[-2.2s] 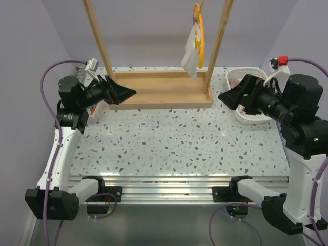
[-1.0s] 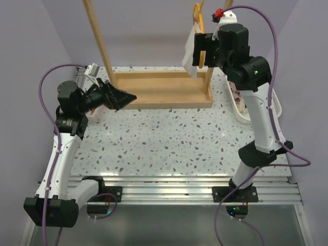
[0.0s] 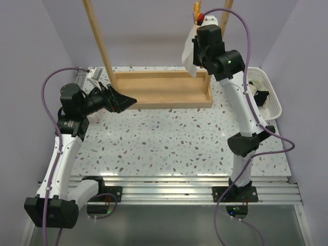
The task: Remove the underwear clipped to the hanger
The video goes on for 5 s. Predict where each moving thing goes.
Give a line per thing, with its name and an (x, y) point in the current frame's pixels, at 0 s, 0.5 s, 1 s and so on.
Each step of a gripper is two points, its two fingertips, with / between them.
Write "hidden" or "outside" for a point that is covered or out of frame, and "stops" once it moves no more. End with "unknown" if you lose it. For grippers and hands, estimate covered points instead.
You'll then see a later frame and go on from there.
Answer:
orange plastic hanger: (199, 31) (197, 28) (196, 21) (198, 25) (193, 71) (192, 98) (191, 107) (193, 107) (195, 105) stops
white underwear: (190, 52) (192, 53) (185, 49) (187, 55) (187, 98) (182, 126) (178, 134) (181, 133) (184, 132) stops
purple clothespin: (194, 18) (191, 20) (186, 11) (186, 14) (179, 67) (171, 98) (167, 107) (171, 105) (174, 103) stops
yellow clothespin: hidden hidden (197, 36) (203, 45) (199, 89) (194, 114) (193, 123) (195, 122) (197, 120) stops
robot's left gripper: (127, 97)/(136, 99) (126, 97)/(136, 100) (126, 97)/(136, 100) (126, 92)/(135, 95) (130, 97)/(138, 99) (153, 102)/(165, 103) (151, 100)/(167, 100) (156, 100)/(170, 99) (154, 110)/(166, 109) (159, 98)/(171, 96) (164, 100)/(176, 99)
robot's right gripper: (198, 56)/(200, 56) (200, 50)/(202, 49) (196, 47)/(198, 47) (205, 58)/(208, 57) (203, 104)/(205, 104) (199, 128)/(200, 128) (200, 133)/(201, 133) (201, 132)/(202, 131) (204, 128)/(205, 128) stops

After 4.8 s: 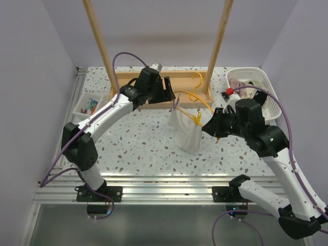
orange plastic hanger: (195, 104) (195, 105) (196, 105) (198, 101) (196, 104) (195, 104) (193, 103) (191, 103) (190, 103) (191, 99) (191, 98)
white underwear: (187, 131) (187, 132) (189, 130) (191, 125) (188, 128) (190, 133) (192, 138) (193, 143) (190, 140) (186, 137) (184, 135)
purple clothespin: (176, 103) (175, 105) (175, 104) (176, 100) (174, 101) (173, 103) (172, 105) (170, 107) (171, 109) (175, 106) (178, 106)
yellow clothespin: (197, 119) (197, 120) (197, 118) (197, 115) (198, 118) (197, 118) (197, 118) (197, 117) (196, 116) (194, 113) (193, 111)
robot's left gripper: (162, 99)/(175, 97) (166, 102)/(176, 100) (163, 109)/(171, 107) (159, 104)/(173, 97) (164, 105)/(173, 94) (170, 115)/(176, 103) (174, 110)/(175, 107) (175, 109)/(176, 106) (169, 113)/(170, 111) (170, 113)/(171, 110) (171, 117)/(172, 107)
robot's right gripper: (203, 128)/(204, 128) (202, 128)/(204, 128) (203, 127)/(205, 127) (201, 124)/(202, 125) (204, 128)/(205, 127) (205, 128)/(207, 127) (205, 130)/(207, 129) (206, 127)/(207, 127) (205, 126)/(206, 126) (197, 125)/(198, 124) (199, 123)/(201, 123)

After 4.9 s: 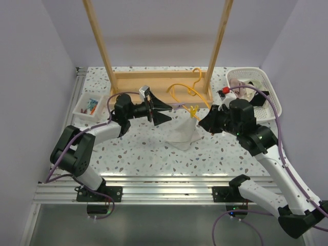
purple clothespin: (178, 106) (176, 107) (176, 107) (178, 107) (178, 107) (177, 101) (174, 106) (156, 129) (152, 153) stops
robot's left gripper: (171, 118)/(172, 108) (174, 110)/(176, 100) (175, 107)/(175, 105) (175, 107)/(175, 105) (174, 112)/(176, 102) (178, 107)/(179, 105) (176, 111)/(176, 110) (148, 136)/(156, 134) (150, 122)/(164, 119) (175, 110)/(185, 103) (183, 114)/(193, 106)

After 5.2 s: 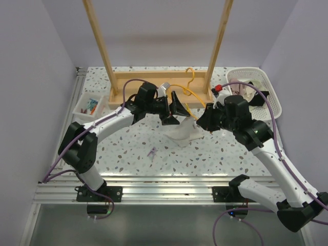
yellow clothespin: (187, 109) (187, 108) (188, 107) (188, 108) (184, 109) (182, 107) (179, 104) (178, 105) (179, 108) (180, 109) (182, 106)
robot's left gripper: (180, 122)/(189, 115) (178, 128)/(186, 120) (183, 111)/(190, 102) (180, 114)/(189, 106) (180, 117)/(186, 110) (182, 118)/(182, 118) (172, 114)/(179, 104) (171, 113)/(178, 102) (172, 111)/(180, 99) (173, 110)/(180, 99) (174, 112)/(182, 102)

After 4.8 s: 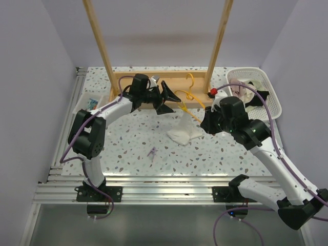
orange plastic hanger: (191, 102) (189, 101) (187, 102) (189, 98) (189, 97) (185, 97) (183, 97) (180, 97) (178, 97) (181, 98) (184, 89)
white underwear: (184, 131) (183, 130) (183, 129) (183, 124) (183, 122) (182, 122) (181, 122) (180, 122) stops
yellow clothespin: (182, 107) (181, 104) (181, 104) (184, 98) (184, 96) (180, 96) (177, 96) (176, 96) (174, 96) (168, 98) (161, 105)
robot's left gripper: (173, 111)/(181, 101) (174, 108)/(183, 97) (171, 107)/(180, 97) (172, 108)/(176, 104) (166, 111)/(175, 102) (165, 98)/(176, 88) (169, 101)/(181, 92) (169, 97)/(179, 90) (173, 94)/(175, 93) (169, 96)/(170, 95) (161, 94)/(161, 94)
robot's right gripper: (201, 125)/(203, 125) (198, 123)/(200, 122) (195, 123)/(197, 123) (196, 119)/(198, 119) (195, 120)/(197, 119) (192, 120)/(193, 119) (188, 120)/(190, 119) (184, 119)/(186, 118) (183, 119)/(185, 119) (184, 121)/(186, 120) (187, 122)/(189, 122)

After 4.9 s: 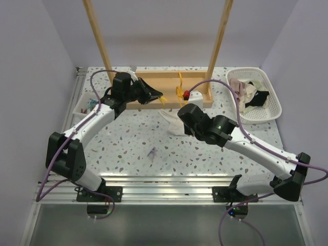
orange plastic hanger: (183, 99) (190, 44) (190, 22) (197, 24) (195, 26) (190, 25) (193, 27) (194, 28) (192, 27) (195, 27) (194, 28)
white underwear: (178, 122) (178, 122) (178, 122) (178, 122) (178, 122) (178, 122) (178, 122) (211, 97) (245, 86) (251, 100) (252, 96)
yellow clothespin: (162, 99) (152, 127) (149, 137) (149, 137) (148, 139) (147, 141) (147, 139) (139, 122) (123, 101) (103, 87) (94, 99)
robot's left gripper: (161, 95)/(162, 94) (153, 122)/(153, 122) (150, 134)/(150, 134) (150, 133)/(151, 133) (149, 135)/(150, 135) (148, 137)/(148, 136) (148, 137)/(148, 137) (144, 115)/(145, 115) (121, 94)/(121, 94) (101, 81)/(101, 81) (91, 98)/(92, 97)
robot's right gripper: (187, 124)/(189, 123) (193, 81)/(196, 81) (190, 45)/(192, 45) (191, 53)/(197, 54) (200, 97)/(218, 96) (177, 130)/(193, 126) (177, 128)/(183, 126) (206, 111)/(206, 111) (254, 72)/(254, 72) (237, 88)/(250, 98) (208, 92)/(225, 98)

